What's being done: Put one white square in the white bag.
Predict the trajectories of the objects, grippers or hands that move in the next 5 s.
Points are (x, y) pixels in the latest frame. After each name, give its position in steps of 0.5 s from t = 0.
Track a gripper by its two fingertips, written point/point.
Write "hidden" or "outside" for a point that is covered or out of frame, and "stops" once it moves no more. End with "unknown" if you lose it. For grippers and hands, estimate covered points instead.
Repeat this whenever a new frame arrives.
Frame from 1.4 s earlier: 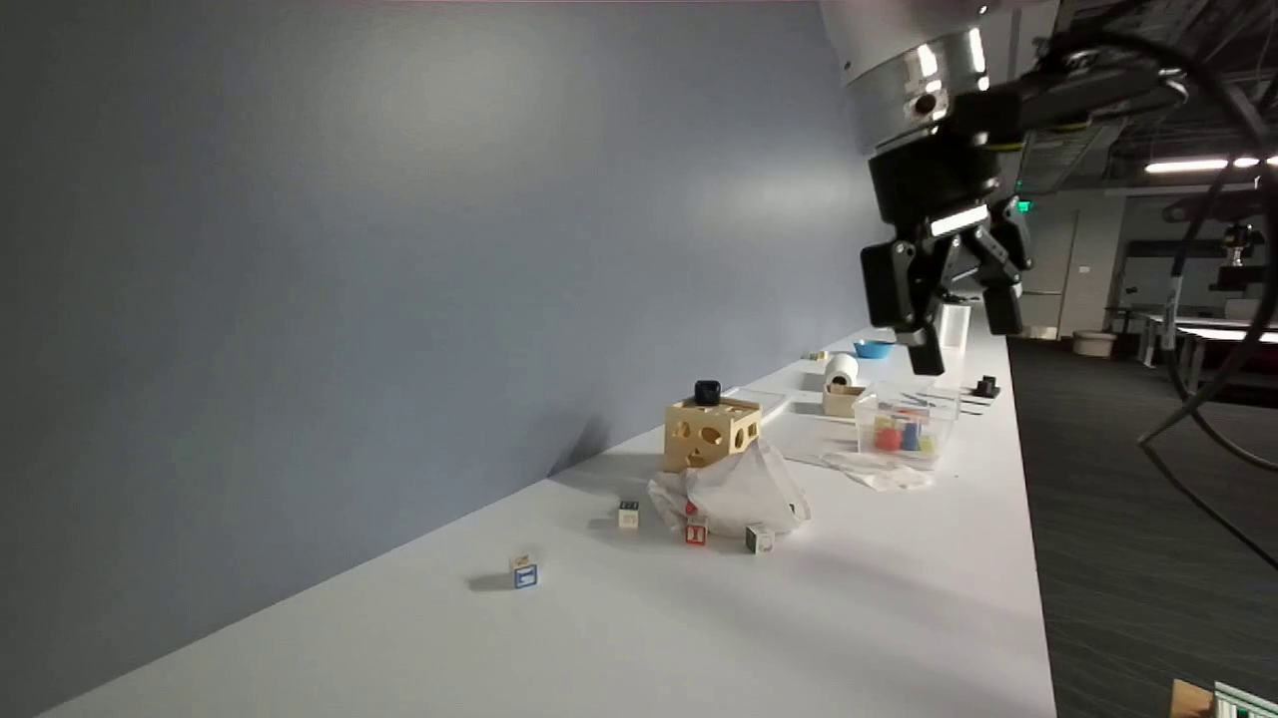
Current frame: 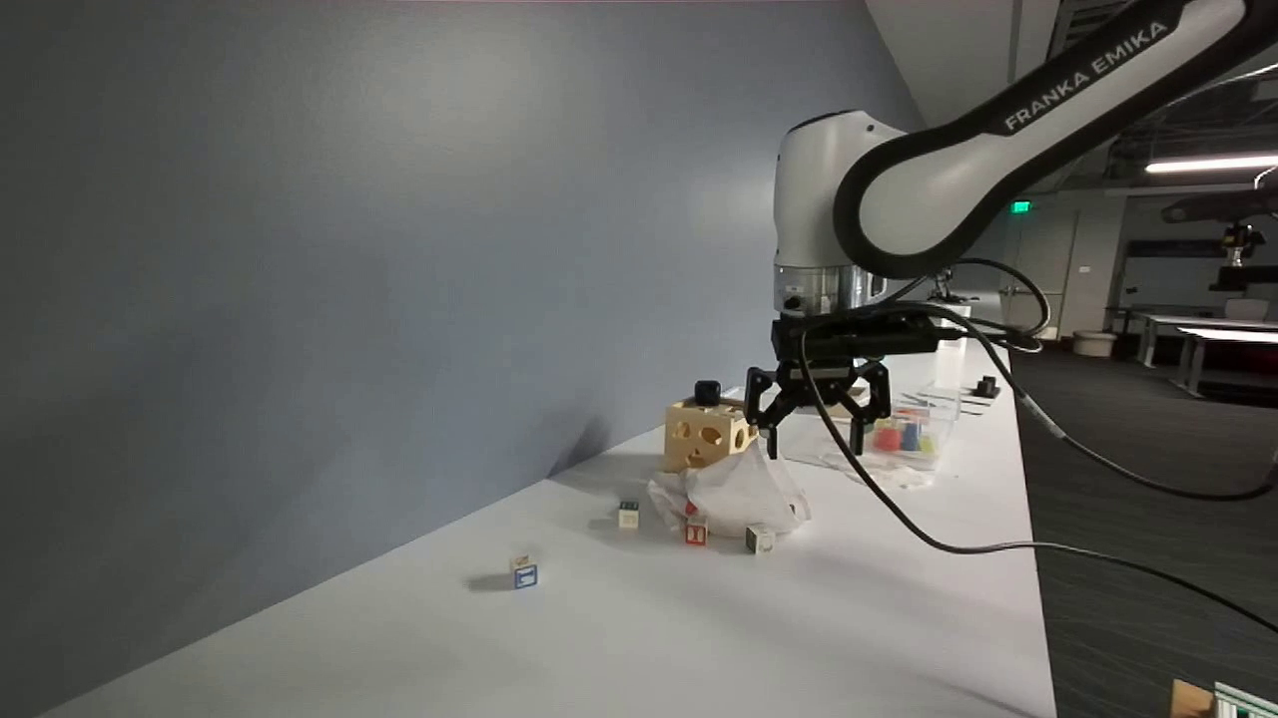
white and green letter block: (759, 538) (759, 538) (759, 538) (759, 538) (759, 538) (759, 538) (759, 538) (759, 538) (778, 545) (789, 531) (790, 502)
gripper: (852, 450)/(775, 453) (823, 466)/(756, 464) (818, 505)/(757, 501) (823, 514)/(765, 511) (817, 523)/(758, 519) (805, 527)/(748, 523) (795, 536)/(743, 533) (776, 543)/(743, 541) (781, 554)/(758, 553) (803, 491)/(779, 487) (805, 456)/(782, 451)

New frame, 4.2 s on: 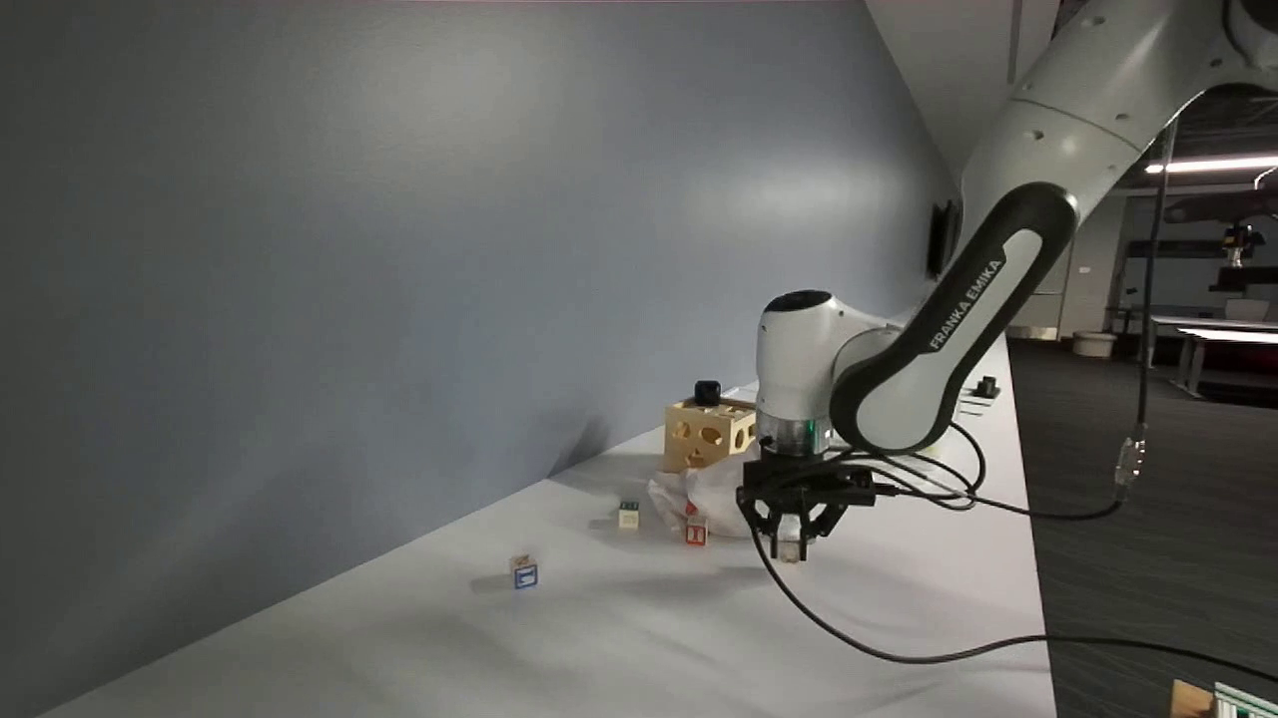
white and green letter block: (789, 548) (790, 519) (790, 490) (789, 468) (778, 477) (767, 486) (759, 493) hidden hidden hidden hidden
gripper: (798, 553)/(774, 552) (811, 463)/(788, 459) (797, 459)/(775, 454) (796, 476)/(775, 472) (777, 483)/(757, 477) (763, 493)/(731, 481) (781, 505)/(727, 485) (816, 472)/(759, 455) (850, 491)/(789, 473) (856, 505)/(797, 481) (857, 510)/(799, 485)

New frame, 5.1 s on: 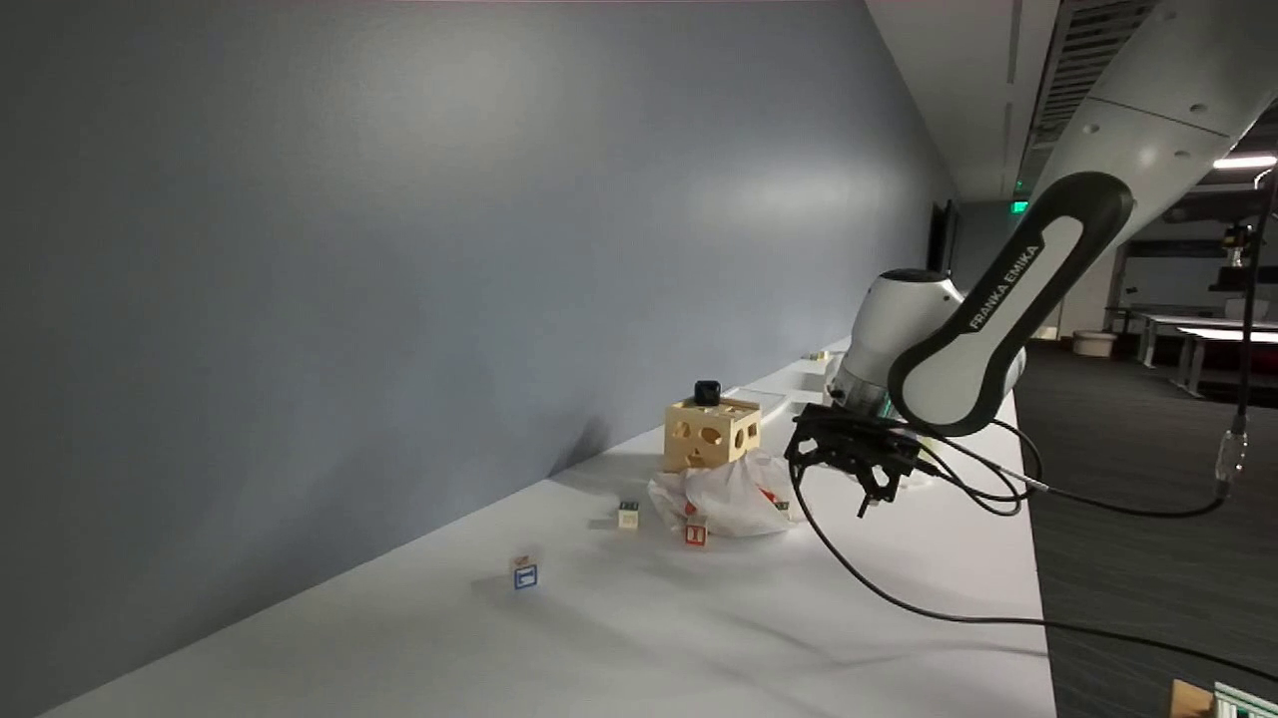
white plastic bag: (731, 497) (731, 497) (731, 497) (731, 496) (725, 482) (720, 469) (715, 457) (716, 457) (728, 465) (738, 473) (749, 481)
gripper: (857, 512)/(799, 487) (840, 525)/(786, 495) (813, 534)/(774, 511) (790, 521)/(779, 514) (780, 507)/(780, 506) (773, 442)/(772, 442) (754, 396)/(754, 395) (748, 393)/(747, 392) (758, 426)/(757, 425) (762, 442)/(761, 441) (775, 445)/(752, 428)

